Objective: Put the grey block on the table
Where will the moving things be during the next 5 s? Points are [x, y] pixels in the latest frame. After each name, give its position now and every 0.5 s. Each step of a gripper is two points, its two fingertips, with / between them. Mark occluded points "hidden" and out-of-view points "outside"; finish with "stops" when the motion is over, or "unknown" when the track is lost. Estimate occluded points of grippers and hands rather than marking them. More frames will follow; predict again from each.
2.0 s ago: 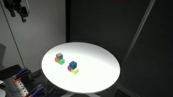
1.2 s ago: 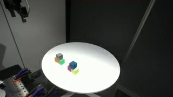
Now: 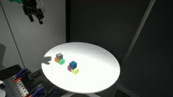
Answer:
gripper: [41, 24]/[33, 22] [47, 24]/[39, 22] [54, 30]/[47, 28] [57, 35]/[50, 33] [59, 40]/[52, 38] [61, 45]/[55, 43] [61, 48]/[55, 45] [60, 47]/[56, 45] [60, 47]/[56, 45] [60, 48]/[55, 46] [59, 51]/[55, 48]

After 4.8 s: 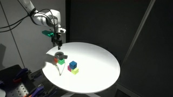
grey block: [59, 56] [59, 56] [59, 56] [59, 56] [59, 56] [59, 56] [59, 56] [59, 56] [59, 56] [59, 54] [59, 52]
gripper: [59, 50]/[55, 47] [60, 52]/[55, 49] [60, 52]/[56, 49] [61, 53]/[57, 50] [61, 55]/[57, 52] [62, 56]/[57, 53] [62, 56]/[58, 53] [62, 57]/[58, 54] [61, 57]/[59, 56] [61, 55]/[58, 54] [61, 53]/[58, 52]

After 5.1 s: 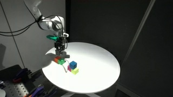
grey block: [59, 52] [57, 55] [56, 58] [56, 61] [56, 63] [56, 64] [57, 66] [57, 68] stops
gripper: [61, 54]/[58, 52] [60, 57]/[57, 55] [59, 60]/[56, 59] [58, 63]/[56, 61] [58, 65]/[56, 63] [59, 66]/[56, 64] [59, 67]/[57, 65] [59, 69]/[57, 67] [60, 69]/[55, 66] [60, 69]/[54, 66] [60, 66]/[54, 63]

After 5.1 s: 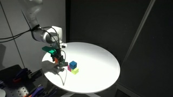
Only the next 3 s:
gripper: [60, 65]/[54, 62] [60, 60]/[54, 57] [60, 57]/[54, 54] [59, 54]/[54, 51] [57, 51]/[52, 49] [56, 48]/[51, 45] [53, 45]/[48, 42]

